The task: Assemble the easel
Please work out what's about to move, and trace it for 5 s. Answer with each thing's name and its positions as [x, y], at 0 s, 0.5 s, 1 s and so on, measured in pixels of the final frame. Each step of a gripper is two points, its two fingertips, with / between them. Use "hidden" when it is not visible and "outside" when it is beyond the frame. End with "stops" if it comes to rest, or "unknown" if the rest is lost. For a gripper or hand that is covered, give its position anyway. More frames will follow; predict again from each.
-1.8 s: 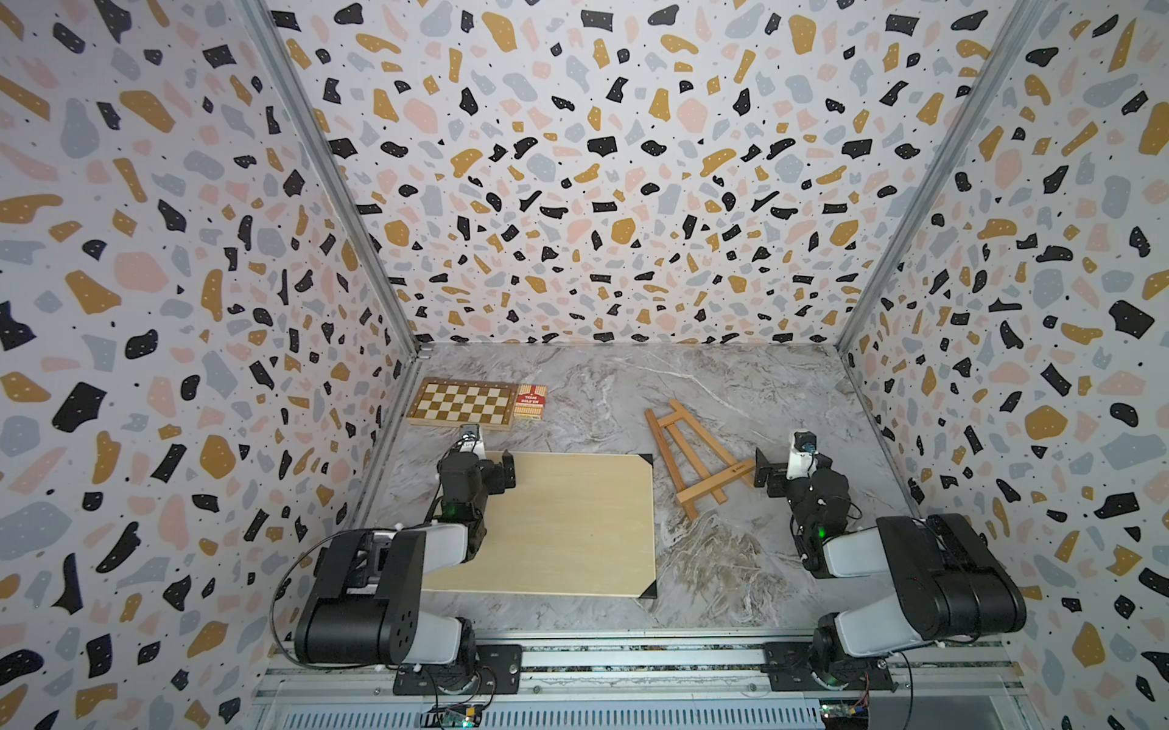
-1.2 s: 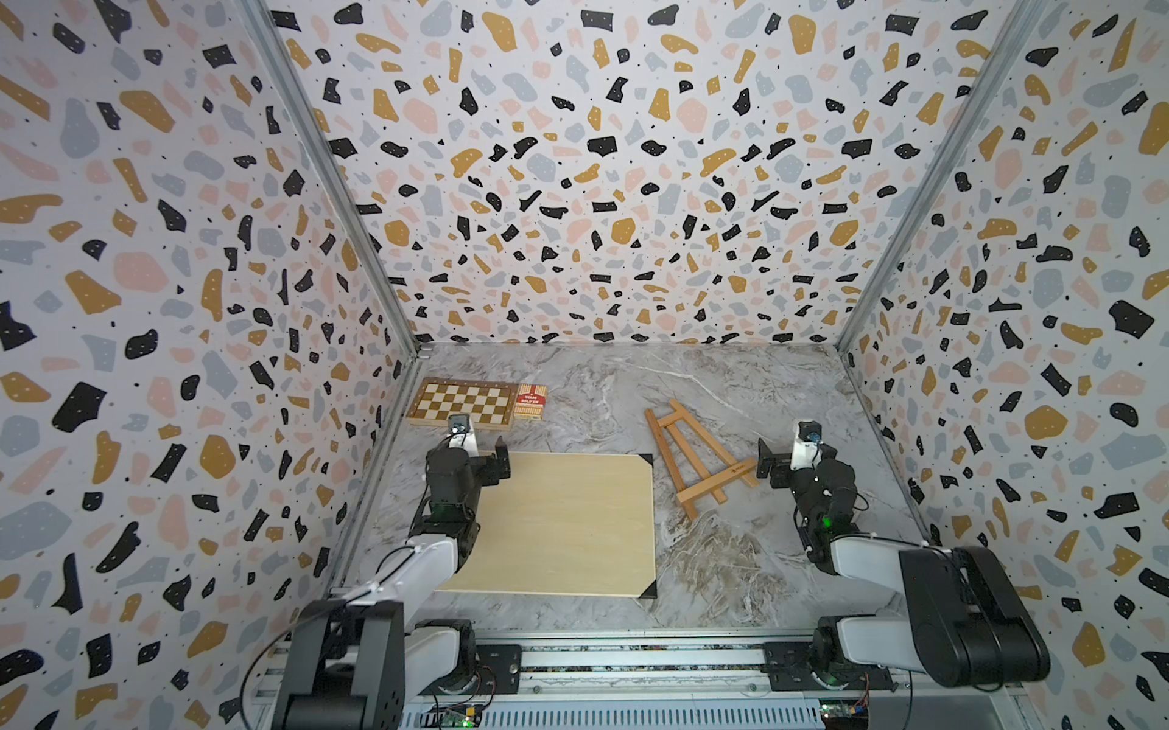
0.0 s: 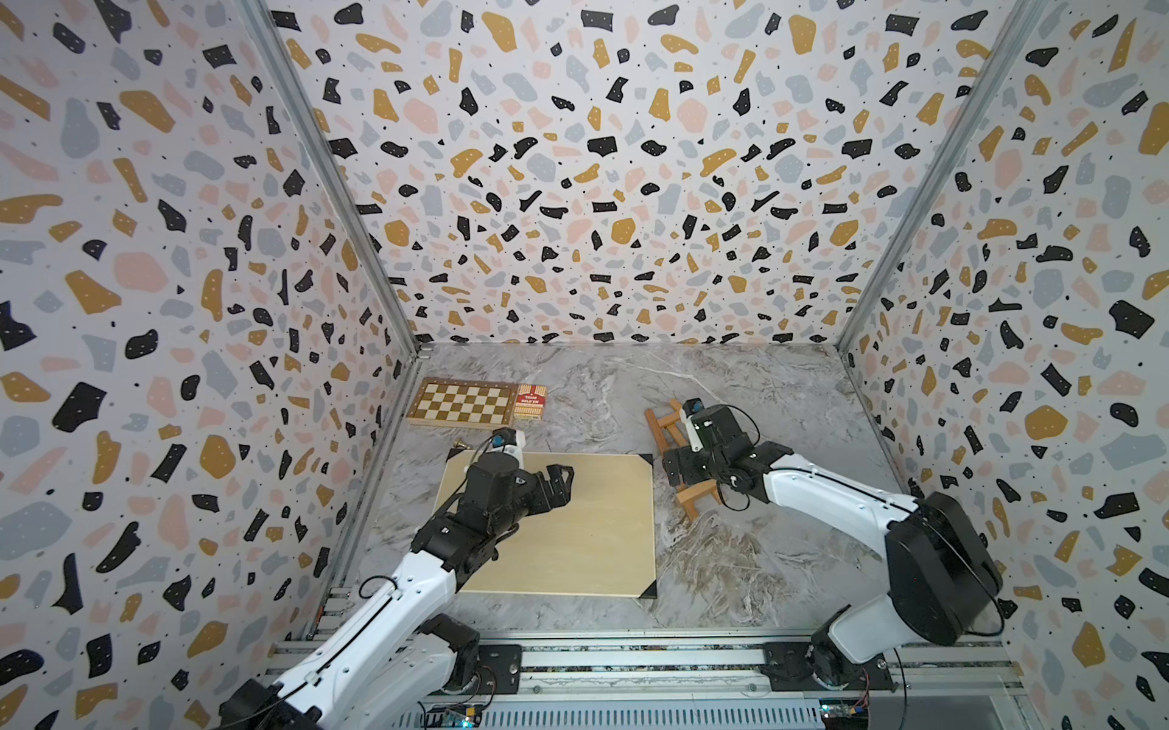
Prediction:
robot's left gripper: [528, 479]/[569, 470] [541, 485]/[584, 477] [549, 486]/[591, 480] [555, 487]/[597, 482] [568, 481]/[610, 481] [608, 470]/[649, 481] [641, 475]/[681, 492] [655, 472]/[693, 488] [655, 468]/[697, 481] [610, 467]/[658, 474] [582, 449]/[633, 454]
robot's right gripper: [666, 462]/[707, 451] [657, 468]/[685, 459] [664, 468]/[677, 464] [668, 469]/[676, 467] [674, 447]/[682, 445] [673, 458]/[679, 456] [671, 455]/[675, 454] [671, 455]/[674, 454] [673, 456]/[676, 455] [678, 460]/[683, 458] [680, 465]/[685, 463]

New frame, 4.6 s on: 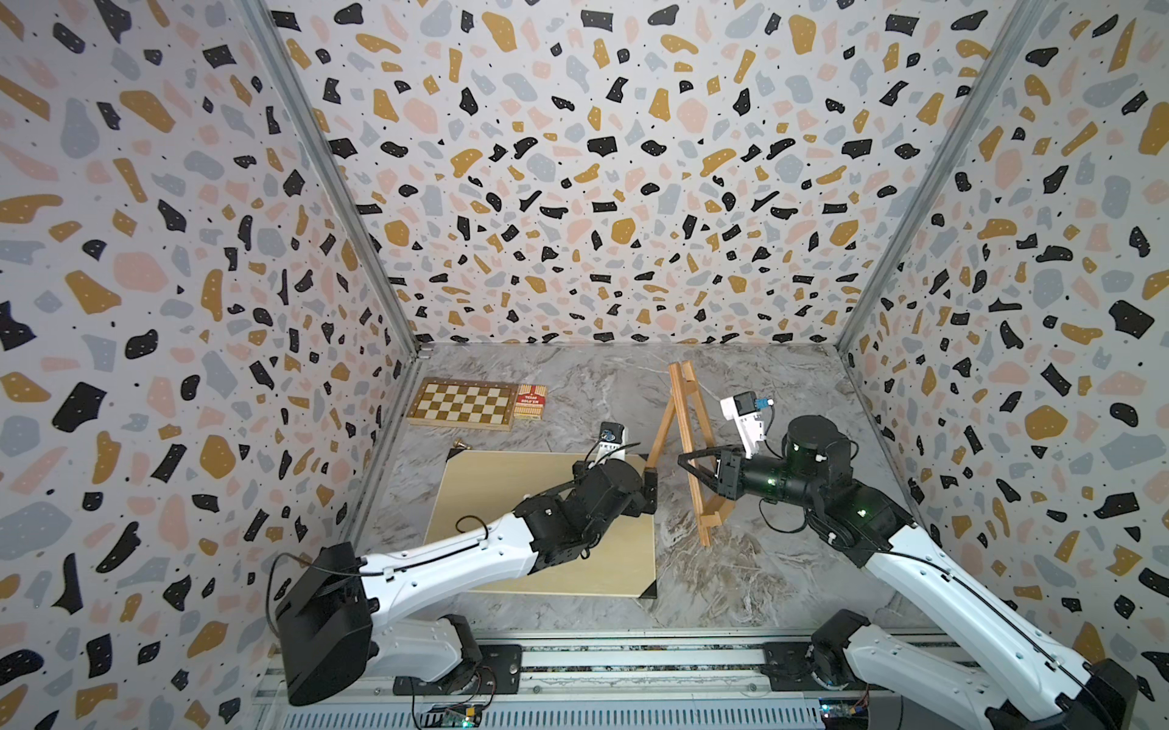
small wooden easel: [692, 453] [699, 459] [717, 429] [712, 402] [705, 397] [690, 395] [677, 397] stops
robot's left gripper: [603, 462]/[653, 469] [577, 448]/[627, 452] [565, 454]/[616, 456] [550, 455]/[600, 455] [542, 460]/[590, 456] [531, 462]/[578, 456] [522, 464]/[568, 456] [522, 465]/[568, 456] [506, 468]/[554, 458] [443, 483]/[490, 464] [422, 508]/[465, 484]
robot's right gripper: [679, 460]/[683, 458] [680, 467]/[686, 466] [694, 441]/[702, 440] [679, 409]/[688, 408] [671, 396]/[680, 396] [662, 387]/[670, 389] [646, 393]/[654, 395] [636, 393]/[653, 398] [625, 391]/[665, 400] [635, 448]/[676, 450] [628, 510]/[665, 508]

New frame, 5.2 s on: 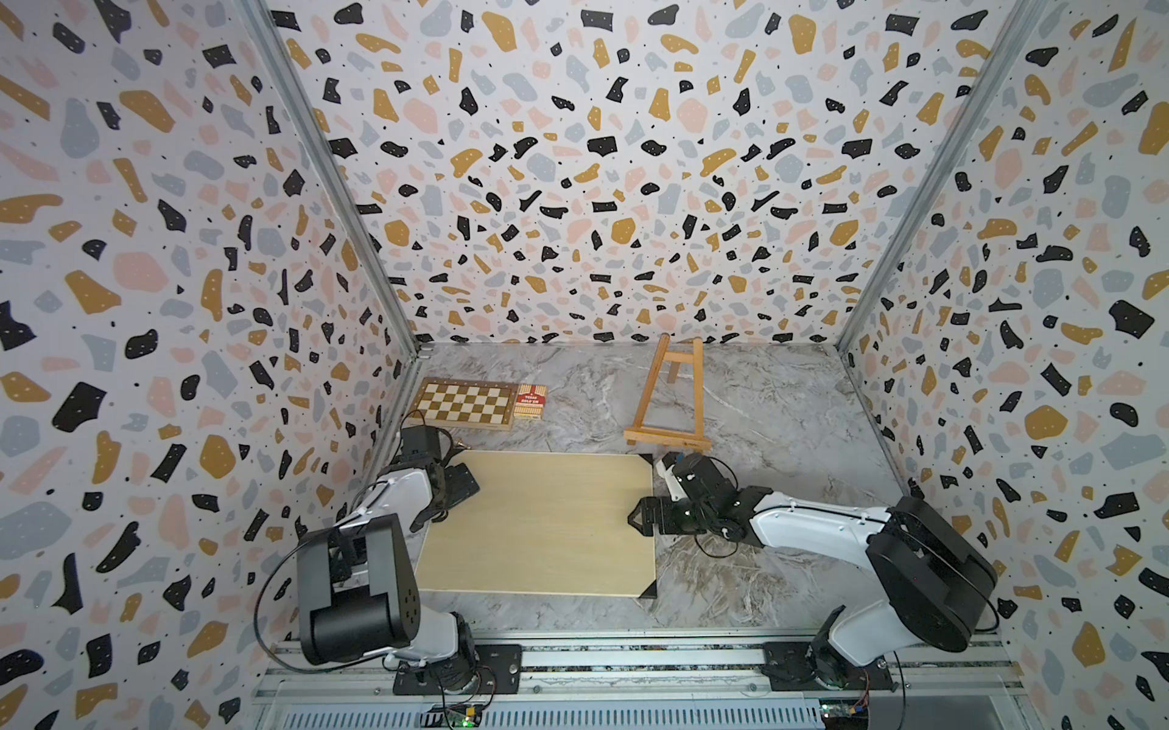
light wooden board with black corners: [543, 524] [543, 524] [557, 526] [557, 526] [557, 526] [561, 526] [580, 528] [594, 530] [608, 533] [623, 536] [641, 541]
robot's left gripper: [422, 516]/[464, 490] [431, 516]/[472, 490] [449, 516]/[489, 490] [470, 522]/[511, 497] [439, 514]/[480, 488] [450, 508]/[488, 481] [478, 507]/[515, 482] [500, 521]/[538, 500] [494, 536]/[534, 513] [515, 542]/[556, 525] [533, 563]/[576, 548]
robot's right gripper: [629, 520]/[666, 519] [627, 524]/[664, 524] [634, 531]/[669, 531] [662, 540]/[698, 545] [663, 539]/[699, 544] [663, 536]/[699, 542] [666, 536]/[703, 543] [701, 536]/[737, 550] [699, 544]/[733, 556] [707, 536]/[741, 551] [731, 529]/[766, 552]

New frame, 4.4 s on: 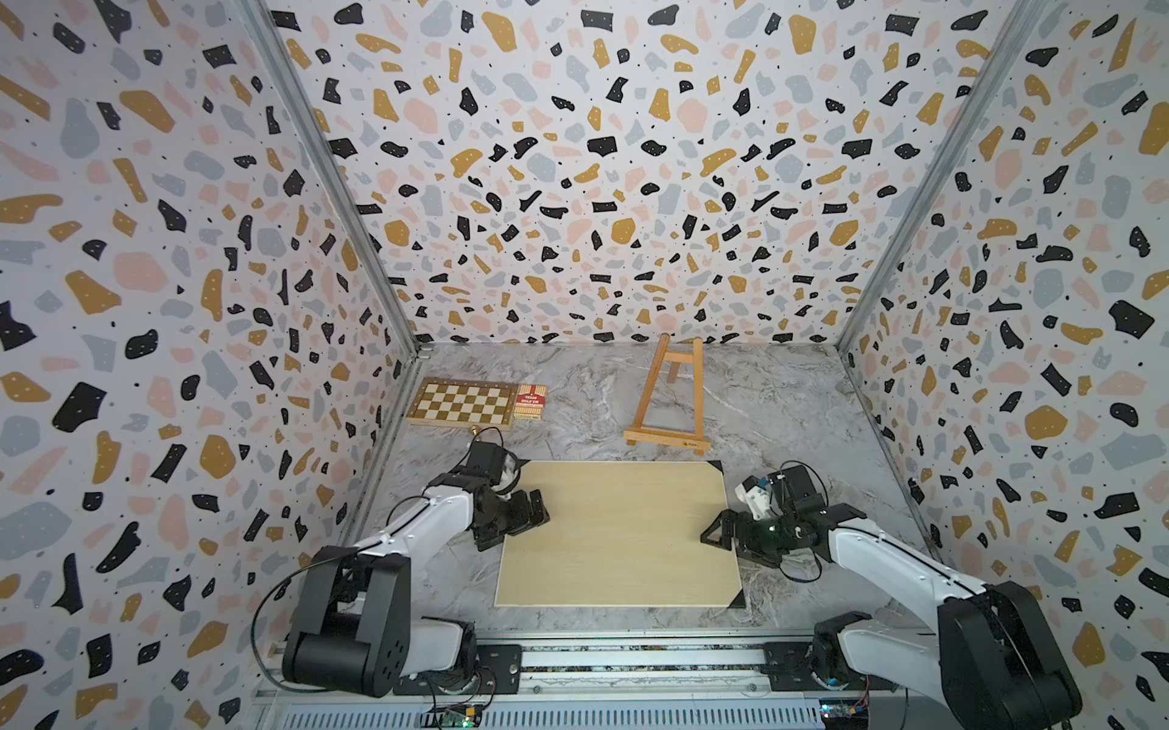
light wooden board with black corners: [619, 535] [637, 540] [653, 545] [656, 548] [649, 550] [641, 551] [625, 546] stops
robot's left gripper: [508, 538]/[549, 519] [534, 558]/[576, 544] [536, 569]/[578, 553] [546, 583]/[585, 561] [555, 576]/[593, 556] [516, 593]/[561, 571] [506, 584]/[553, 566] [511, 541]/[554, 522] [504, 522]/[544, 500] stops
robot's right gripper: [701, 540]/[734, 554] [728, 532]/[763, 552] [730, 528]/[764, 550] [734, 521]/[769, 541] [729, 524]/[762, 545] [727, 528]/[762, 548] [704, 548]/[740, 559] [704, 550]/[741, 562] [694, 571]/[725, 582] [695, 579]/[727, 591] [708, 587]/[746, 597]

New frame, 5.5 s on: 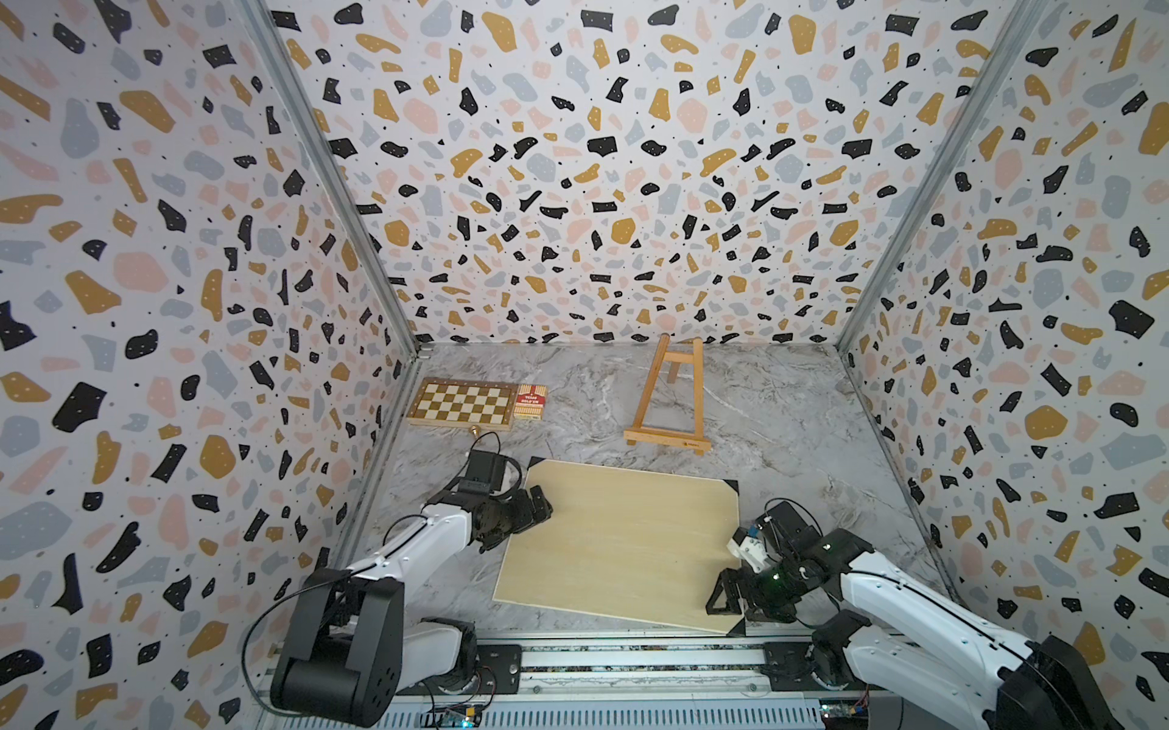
light wooden board with black corners: [625, 544] [625, 546] [625, 549] [623, 546] [625, 532] [626, 525] [626, 522] [628, 515] [632, 462] [637, 395] [632, 382]
robot's left gripper: [512, 531]/[551, 510] [512, 534]/[551, 513] [511, 537]/[551, 516] [510, 537]/[549, 516] [509, 538]/[548, 518] [511, 543]/[549, 523] [511, 544]/[549, 524] [511, 529]/[550, 506] [498, 490]/[533, 466] [486, 450]/[511, 422] [506, 410]/[517, 388]
robot's right gripper: [708, 611]/[746, 619] [708, 621]/[747, 629] [706, 619]/[745, 633] [706, 604]/[740, 625] [702, 565]/[721, 579] [705, 556]/[714, 561] [708, 553]/[711, 555] [710, 536]/[711, 538] [717, 492]/[718, 494] [730, 436]/[730, 438] [731, 426]/[730, 428]

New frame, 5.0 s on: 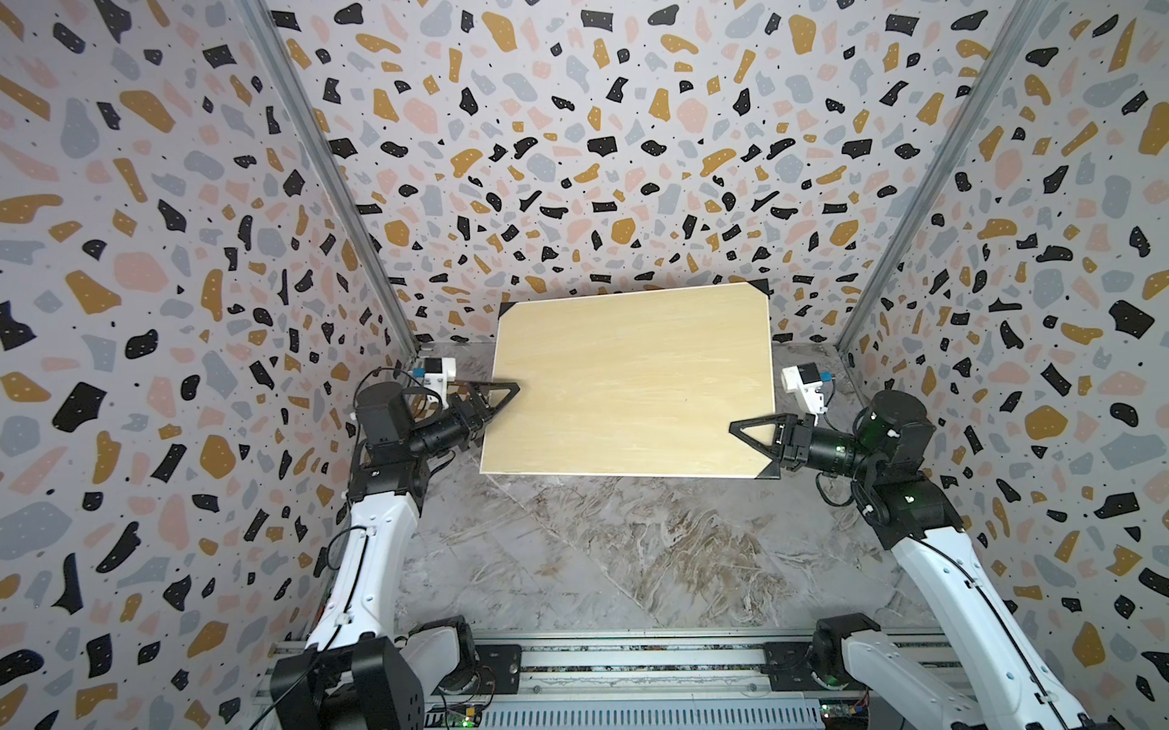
small wooden easel: hidden hidden hidden hidden hidden hidden [670, 400] [670, 400] [672, 395] [681, 374] [687, 369]
light wooden board with black corners: [632, 381] [636, 365] [642, 360] [644, 357] [646, 356] [665, 357] [673, 351] [677, 347] [674, 353] [684, 349] [698, 345]
robot's left gripper: [507, 408]/[517, 388] [513, 392]/[517, 384] [514, 379]/[516, 375] [513, 365]/[514, 362] [513, 373]/[515, 370] [541, 365]/[545, 364] [551, 347]/[559, 348] [561, 355]/[573, 361] [568, 365]/[577, 369] [606, 380]/[607, 381] [603, 382]/[604, 383]
robot's right gripper: [731, 426]/[731, 427] [743, 413]/[743, 413] [749, 409]/[749, 410] [762, 399]/[761, 401] [761, 401]/[761, 403] [766, 410]/[769, 411] [760, 407]/[766, 404] [760, 396]/[771, 386] [765, 397]/[773, 387] [772, 384]/[774, 381] [777, 386]/[779, 384]

